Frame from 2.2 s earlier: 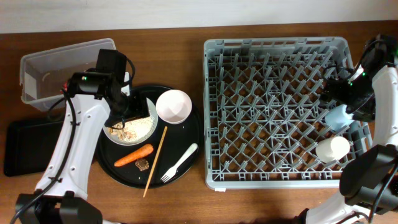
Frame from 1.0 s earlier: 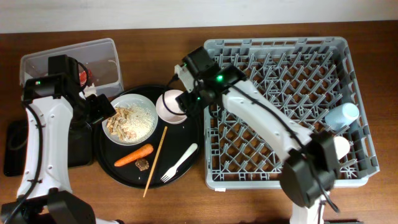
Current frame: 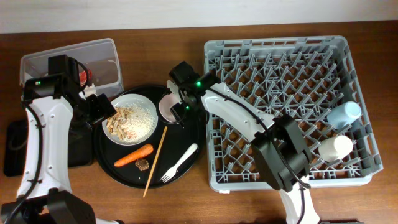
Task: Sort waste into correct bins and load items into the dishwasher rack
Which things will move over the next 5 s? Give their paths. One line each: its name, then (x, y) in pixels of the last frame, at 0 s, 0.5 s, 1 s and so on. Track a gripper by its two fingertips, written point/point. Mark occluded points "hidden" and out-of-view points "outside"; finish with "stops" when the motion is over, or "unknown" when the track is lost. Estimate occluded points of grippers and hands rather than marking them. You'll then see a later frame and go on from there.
pink bowl: (176, 108) (175, 107) (174, 106) (183, 106) (194, 107) (205, 107) (209, 107) (211, 107) (217, 110) (308, 74) (342, 60)
robot's left gripper: (83, 135)/(112, 117) (115, 111)/(144, 99) (149, 109)/(169, 105) (161, 110)/(161, 110) (162, 105)/(162, 105) (185, 104)/(185, 104) (190, 106)/(190, 106) (193, 106)/(193, 106) (185, 110)/(192, 110) (126, 115)/(134, 113) (126, 115)/(134, 113)
robot's right gripper: (179, 119)/(193, 110) (223, 78)/(250, 69) (289, 85)/(321, 88) (288, 85)/(320, 88) (265, 88)/(293, 88) (222, 100)/(242, 94) (228, 105)/(241, 102) (230, 105)/(237, 103) (241, 105)/(242, 105) (337, 62)/(338, 62) (361, 72)/(361, 72)

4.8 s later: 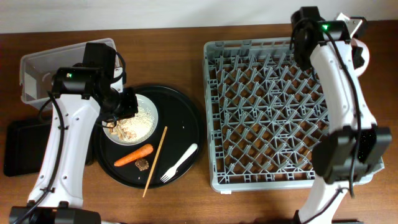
pink bowl: (352, 57) (328, 64) (304, 74) hidden hidden hidden hidden hidden hidden hidden hidden
grey plate: (130, 119) (130, 119) (130, 119) (130, 119) (130, 119) (129, 119) (128, 121) (126, 128) (123, 134) (117, 133) (101, 138)
rice and food scraps: (130, 123) (130, 123) (130, 123) (130, 123) (130, 123) (129, 124) (128, 126) (127, 132) (124, 137) (117, 137) (102, 141)
wooden chopstick: (155, 162) (155, 162) (155, 162) (155, 162) (155, 162) (155, 162) (156, 162) (162, 162) (167, 161) (168, 159) (169, 158)
white plastic fork: (179, 163) (179, 163) (179, 163) (179, 163) (179, 163) (179, 163) (180, 162) (184, 160) (188, 156) (188, 151) (188, 151)
orange carrot: (134, 156) (134, 156) (134, 156) (134, 156) (134, 156) (134, 156) (135, 156) (139, 160) (142, 162) stops
brown food lump: (142, 164) (142, 164) (142, 164) (142, 164) (142, 164) (142, 164) (143, 165) (148, 167) (153, 168) stops
robot's left gripper: (126, 115)/(134, 113) (126, 113)/(134, 111) (126, 113)/(134, 111) (124, 116)/(135, 114) (142, 138)/(155, 136) (155, 118)/(167, 117) (155, 124)/(166, 123) (156, 124)/(156, 124) (151, 129)/(151, 129) (145, 127)/(145, 127) (132, 129)/(132, 129)
robot's right gripper: (363, 64)/(363, 64) (332, 72)/(333, 72) (287, 95)/(306, 93) (283, 83)/(319, 89) (263, 102)/(297, 104) stops

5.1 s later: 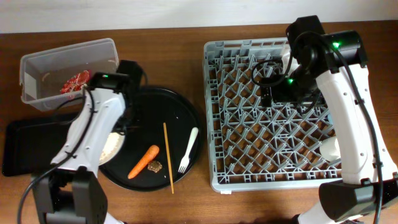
grey plate: (98, 139) (84, 137) (71, 135) (57, 133) (49, 122) (49, 120) (49, 119) (116, 115) (150, 129) (169, 105) (216, 43)
rice and food scraps: (99, 142) (85, 145) (70, 148) (56, 151) stops
robot's left gripper: (125, 130)/(125, 130) (102, 126)/(102, 126) (77, 120)/(77, 120) (63, 114)/(63, 114) (44, 109)/(44, 109) (44, 108)/(44, 108) (46, 109)/(46, 109) (128, 104)/(128, 104) (174, 131)/(174, 131) (175, 125)/(175, 125) (227, 54)/(227, 54)
robot's right gripper: (262, 104)/(297, 104) (262, 104)/(297, 104) (262, 104)/(297, 104) (262, 104)/(297, 104) (262, 104)/(297, 104) (262, 104)/(297, 104) (262, 104)/(297, 104) (262, 104)/(297, 104) (262, 104)/(297, 104) (276, 100)/(312, 103) (350, 102)/(386, 122)

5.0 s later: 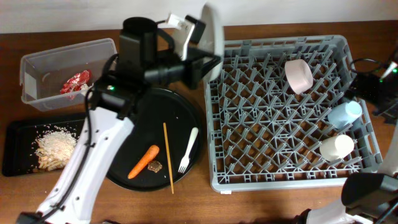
grey plate: (211, 42) (249, 65) (256, 92) (253, 96) (248, 95) (239, 96) stops
wooden chopstick: (169, 158) (169, 158) (169, 158) (169, 158) (169, 158) (169, 158) (169, 158) (169, 158) (171, 158) (180, 151) (227, 114)
robot's left gripper: (222, 57)/(222, 57) (273, 71)/(273, 71) (235, 89)/(246, 87) (176, 104)/(189, 100) (103, 130)/(120, 126) (102, 129)/(121, 125) (105, 131)/(126, 126) (85, 137)/(108, 127) (76, 142)/(100, 128) stops
robot's right gripper: (349, 102)/(385, 121) (348, 101)/(382, 122) (348, 101)/(382, 122) (336, 98)/(361, 112) (277, 105)/(278, 105) (250, 108)/(250, 108) (264, 110)/(283, 108) (177, 146)/(192, 135) (164, 160)/(178, 152) (177, 159)/(177, 159) (231, 109)/(232, 109)

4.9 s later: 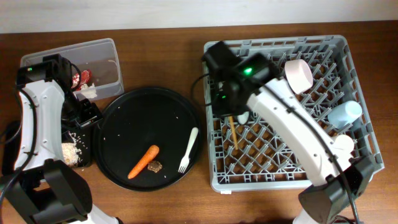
wooden chopstick: (228, 113) (226, 121) (221, 123) (216, 124) stops
white plastic fork: (188, 151) (188, 151) (188, 151) (188, 151) (190, 151) (198, 144) (211, 138) (217, 135) stops
orange carrot: (144, 162) (144, 162) (144, 162) (144, 162) (146, 163) (149, 165) (149, 166) (149, 166) (149, 166) (149, 167) (143, 151)
brown food lump: (155, 166) (155, 166) (155, 166) (155, 166) (157, 167) (160, 169) (160, 169) (160, 169) (160, 169) (161, 170) (166, 172)
robot's left gripper: (76, 142)/(101, 128) (76, 142)/(101, 128) (76, 142)/(101, 128) (76, 142)/(101, 128) (76, 141)/(100, 128) (76, 141)/(101, 128) (76, 141)/(101, 128) (78, 141)/(102, 127) (125, 146)/(152, 142) (147, 164)/(164, 164) (139, 143)/(146, 142)
robot's right gripper: (228, 109)/(228, 109) (219, 118)/(229, 117) (215, 119)/(229, 117) (174, 142)/(191, 138) (182, 154)/(194, 152) (193, 148)/(193, 148) (220, 127)/(224, 126) (220, 128)/(232, 125) (293, 111)/(321, 118) (298, 117)/(326, 123) (298, 118)/(326, 124)

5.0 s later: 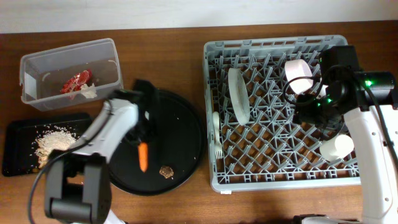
orange carrot: (143, 151) (82, 140) (71, 143) (72, 149) stops
robot's left gripper: (139, 143)/(146, 142) (70, 132)/(76, 127) (65, 146)/(70, 141) (71, 145)/(80, 135) (137, 145)/(154, 139) (166, 175)/(168, 174) (116, 135)/(118, 134) (65, 141)/(66, 139) (73, 155)/(80, 147) (74, 156)/(83, 146) (79, 154)/(89, 144)

